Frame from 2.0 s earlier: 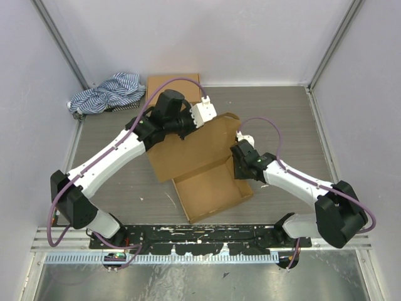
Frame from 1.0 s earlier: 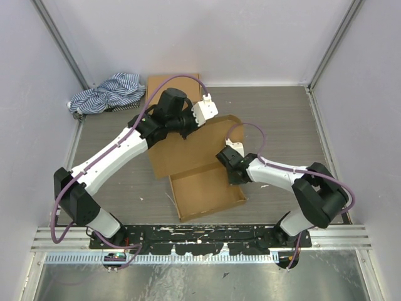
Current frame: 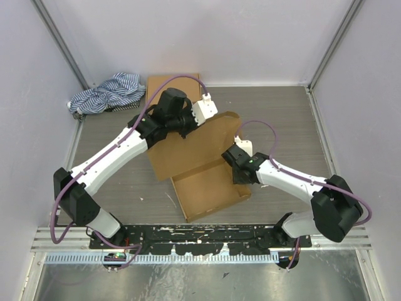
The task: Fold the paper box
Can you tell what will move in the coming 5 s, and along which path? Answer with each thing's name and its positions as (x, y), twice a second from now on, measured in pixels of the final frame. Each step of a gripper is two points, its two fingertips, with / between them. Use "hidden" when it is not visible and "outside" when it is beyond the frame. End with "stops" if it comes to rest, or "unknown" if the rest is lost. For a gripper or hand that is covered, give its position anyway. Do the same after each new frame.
brown cardboard box: (200, 164) (199, 163) (195, 160) (195, 159) (197, 159) (196, 159) (196, 157) stops
robot's right gripper: (239, 180)/(245, 180) (239, 181)/(240, 181) (233, 176)/(236, 176) (229, 174)/(239, 174) (235, 162)/(254, 165) (230, 165)/(243, 165) (227, 170)/(240, 169) (229, 164)/(242, 163) (231, 171)/(244, 170) (232, 172)/(238, 172) (234, 176)/(236, 176)

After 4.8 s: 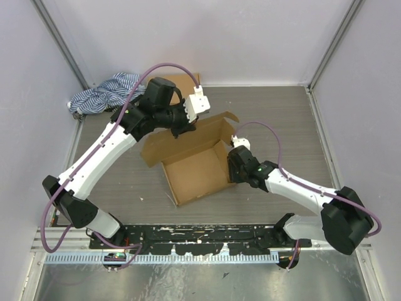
brown cardboard box: (193, 158) (194, 153) (196, 154) (196, 155) (196, 154) (196, 164) (197, 173) stops
robot's left gripper: (196, 128)/(196, 128) (195, 119)/(195, 119) (196, 120)/(196, 120) (196, 123)/(196, 123) (199, 124)/(199, 124) (199, 136)/(199, 136) (200, 146)/(200, 146) (200, 146)/(200, 146) (201, 145)/(201, 145) stops
robot's right gripper: (231, 176)/(238, 175) (235, 175)/(237, 175) (236, 182)/(238, 181) (228, 171)/(238, 171) (224, 166)/(239, 164) (227, 174)/(247, 171) (228, 183)/(240, 181) (228, 180)/(236, 179) (233, 179)/(234, 179) (233, 179)/(234, 179) (225, 182)/(238, 181)

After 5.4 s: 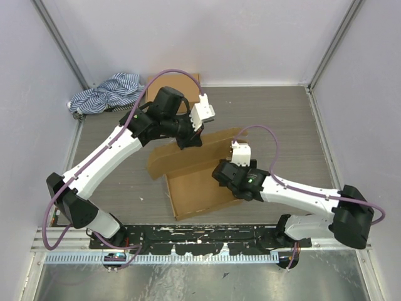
brown cardboard box: (199, 173) (199, 174) (200, 170) (200, 169) (200, 170) (201, 170) (202, 169) (203, 167) (203, 159) stops
robot's left gripper: (202, 144)/(202, 144) (203, 143)/(203, 143) (203, 134)/(203, 134) (204, 134)/(204, 134) (204, 137)/(204, 137) (204, 134)/(204, 134) (207, 137)/(207, 137) (199, 124)/(203, 131) (146, 111)/(166, 119) (150, 124)/(167, 132) (161, 129)/(172, 136)
robot's right gripper: (226, 176)/(246, 176) (252, 149)/(267, 154) (247, 135)/(262, 136) (249, 143)/(265, 142) (238, 142)/(252, 139) (235, 147)/(244, 145) (233, 148)/(240, 147) (241, 144)/(241, 144) stops

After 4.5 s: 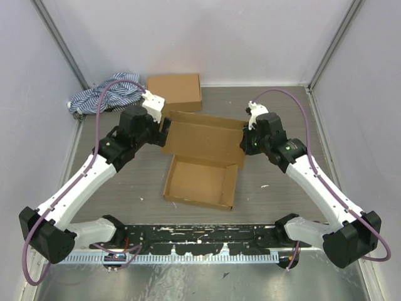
brown cardboard box: (203, 159) (202, 159) (201, 159) (200, 159) (200, 159) (199, 157) (198, 155) (197, 154) (196, 164) (192, 163) (195, 167)
robot's left gripper: (150, 124)/(167, 132) (161, 129)/(172, 136) (159, 126)/(171, 133) (167, 128)/(167, 128) (167, 129)/(167, 129) (166, 125)/(166, 125) (167, 121)/(167, 121) (166, 135)/(166, 135) (162, 154)/(167, 154) (152, 171)/(161, 171) (147, 177)/(154, 176)
robot's right gripper: (241, 145)/(242, 145) (241, 145)/(241, 145) (240, 146)/(241, 146) (239, 147)/(240, 147) (239, 147)/(239, 147) (238, 136)/(238, 136) (235, 127)/(235, 127) (231, 139)/(232, 139) (231, 155)/(231, 155) (218, 182)/(233, 181) (216, 206)/(229, 201)

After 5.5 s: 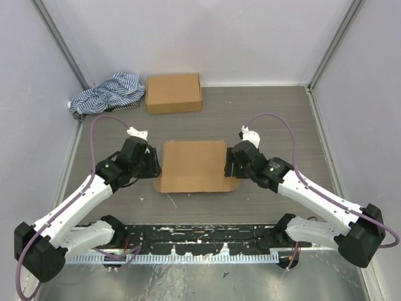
brown cardboard box: (195, 167) (194, 167) (194, 161) (194, 158) (193, 156) (193, 156) (193, 156) (193, 156) (193, 156) stops
robot's left gripper: (151, 170)/(161, 170) (159, 169)/(168, 169) (165, 160)/(173, 160) (163, 151)/(173, 152) (151, 160)/(167, 160) (154, 170)/(168, 170) (157, 174)/(170, 174) (163, 175)/(175, 176) (163, 177)/(175, 179) (161, 178)/(174, 180) (161, 181)/(174, 182)
robot's right gripper: (225, 169)/(241, 169) (220, 172)/(234, 172) (216, 166)/(230, 166) (213, 153)/(226, 153) (217, 157)/(237, 157) (218, 174)/(236, 172) (211, 177)/(230, 174) (208, 179)/(227, 175) (208, 182)/(227, 177) (208, 179)/(227, 174) (207, 179)/(226, 174)

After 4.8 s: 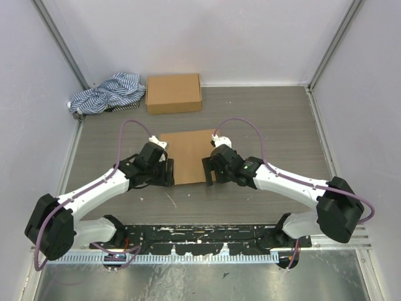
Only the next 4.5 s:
brown cardboard box: (191, 158) (191, 157) (191, 156) (191, 156) (193, 157) (199, 157) (220, 145) (240, 133) (248, 128) (247, 127)
robot's left gripper: (161, 180)/(174, 182) (160, 179)/(172, 180) (159, 174)/(169, 174) (165, 177)/(165, 177) (170, 184)/(170, 184) (170, 178)/(170, 178) (171, 176)/(171, 176) (214, 149)/(214, 149) (206, 131)/(206, 131) (159, 142)/(165, 142)
robot's right gripper: (207, 179)/(226, 173) (209, 180)/(226, 175) (213, 180)/(228, 176) (194, 118)/(194, 118) (185, 132)/(185, 132) (185, 136)/(186, 136) (183, 133)/(183, 133) (222, 122)/(224, 122) (267, 115)/(267, 115) (281, 157)/(281, 157)

